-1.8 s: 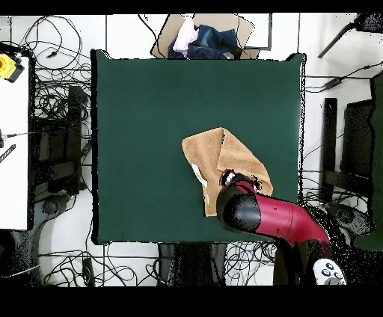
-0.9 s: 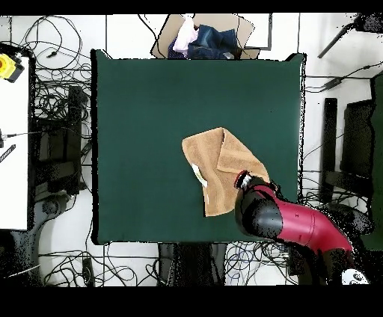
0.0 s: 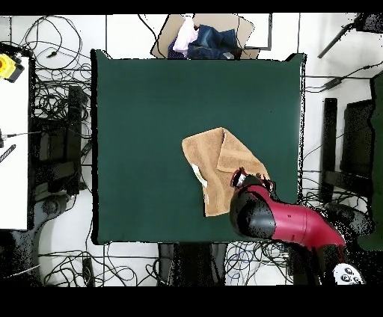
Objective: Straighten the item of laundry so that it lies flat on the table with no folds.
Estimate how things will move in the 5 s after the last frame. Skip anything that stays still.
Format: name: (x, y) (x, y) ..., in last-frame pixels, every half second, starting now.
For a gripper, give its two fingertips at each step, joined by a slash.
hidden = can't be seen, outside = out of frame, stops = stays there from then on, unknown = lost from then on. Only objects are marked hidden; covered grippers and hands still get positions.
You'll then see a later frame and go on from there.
gripper: (245, 170)/(257, 174) (228, 171)/(239, 174) (208, 171)/(219, 173) (211, 179)/(222, 181) (214, 183)/(226, 185) (226, 186)/(237, 189) (228, 186)/(240, 189) (226, 183)/(237, 186) (223, 188)/(235, 191) (221, 190)/(233, 193) (211, 193)/(223, 196)

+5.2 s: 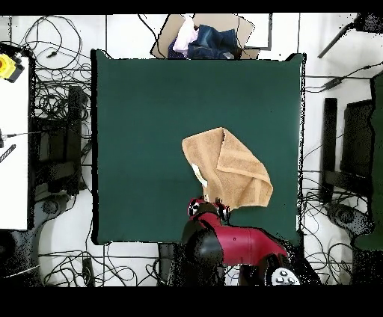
gripper: (204, 196)/(216, 198) (201, 200)/(201, 200) (203, 203)/(203, 203) (204, 202)/(204, 202) (206, 195)/(206, 195) (212, 193)/(212, 193) (214, 196)/(214, 196) stops

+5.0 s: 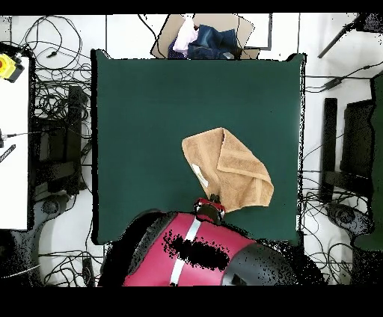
tan towel: (229, 170) (227, 169) (223, 169) (216, 169) (207, 172) stops
gripper: (214, 197)/(214, 197) (211, 195)/(211, 195) (197, 193)/(197, 193) (184, 189)/(184, 189) (174, 188)/(174, 188) (164, 197)/(164, 197) (179, 204)/(179, 204) (196, 207)/(201, 209) (201, 203)/(210, 207) (207, 193)/(216, 198) (213, 181)/(222, 186)

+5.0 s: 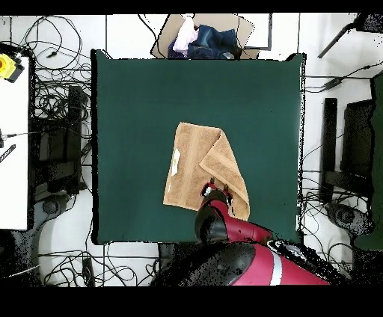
tan towel: (205, 172) (205, 172) (206, 172) (206, 172) (206, 172) (206, 172) (206, 172) (208, 172) (218, 169) (224, 167) (224, 167)
gripper: (213, 181)/(222, 186) (215, 176)/(224, 181) (217, 173)/(226, 177) (217, 172)/(226, 177) (222, 174)/(222, 174) (222, 174)/(222, 174) (225, 172)/(225, 172) (241, 171)/(241, 171) (261, 167)/(261, 167) (263, 160)/(272, 163) (259, 158)/(269, 161)

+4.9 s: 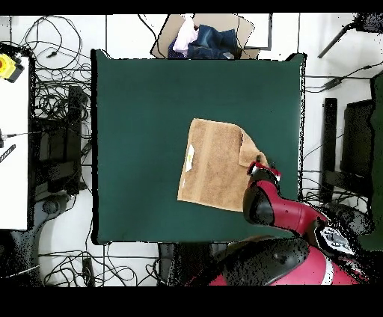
gripper: (259, 158)/(269, 162) (260, 156)/(270, 160) (269, 160)/(280, 164) (268, 162)/(276, 165) (267, 161)/(267, 161) (263, 151)/(263, 151) (255, 140)/(255, 140) (242, 138)/(242, 138) (232, 144)/(232, 144) (222, 147)/(222, 147) (215, 150)/(215, 150)

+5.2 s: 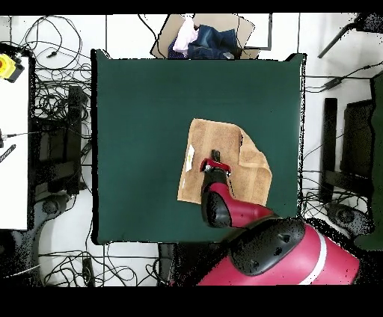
gripper: (214, 152)/(214, 152) (214, 152)/(214, 152) (215, 152)/(215, 152) (227, 148)/(227, 148) (239, 146)/(239, 146) (235, 149)/(235, 149) (234, 151)/(234, 151) stops

